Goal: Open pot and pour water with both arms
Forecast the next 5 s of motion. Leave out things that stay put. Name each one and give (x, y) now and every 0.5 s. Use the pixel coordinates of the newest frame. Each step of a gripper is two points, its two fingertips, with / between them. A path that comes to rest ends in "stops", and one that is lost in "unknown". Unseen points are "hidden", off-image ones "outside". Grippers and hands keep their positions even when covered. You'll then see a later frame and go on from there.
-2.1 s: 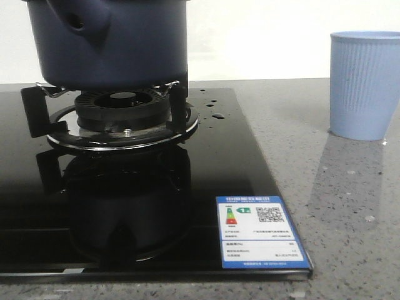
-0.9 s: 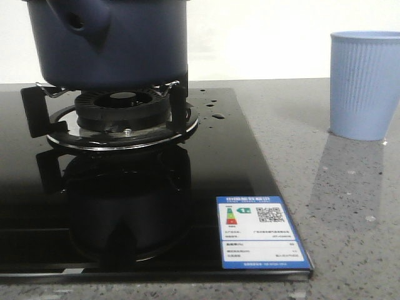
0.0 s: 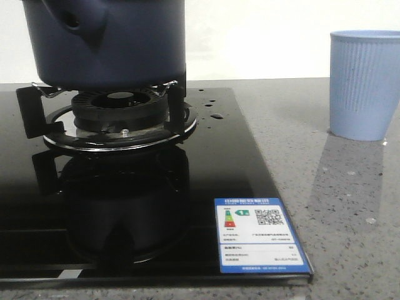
right gripper: outside outside outside outside outside outside outside outside (341, 54)/(361, 50) (339, 71)/(356, 64) outside

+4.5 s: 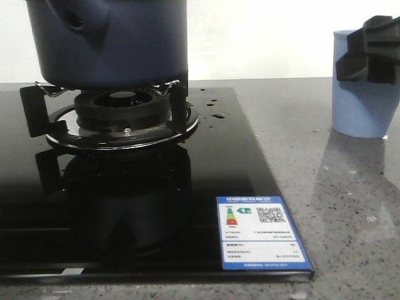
light blue ribbed cup: (367, 83) hidden hidden (198, 1) hidden hidden hidden hidden hidden hidden (374, 2)

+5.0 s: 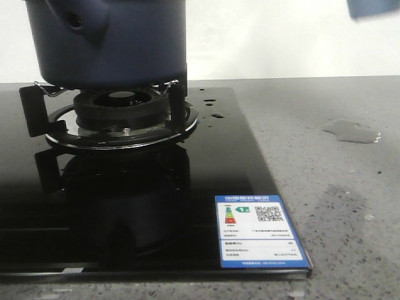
light blue ribbed cup: (374, 2) (388, 53) (396, 83) stops

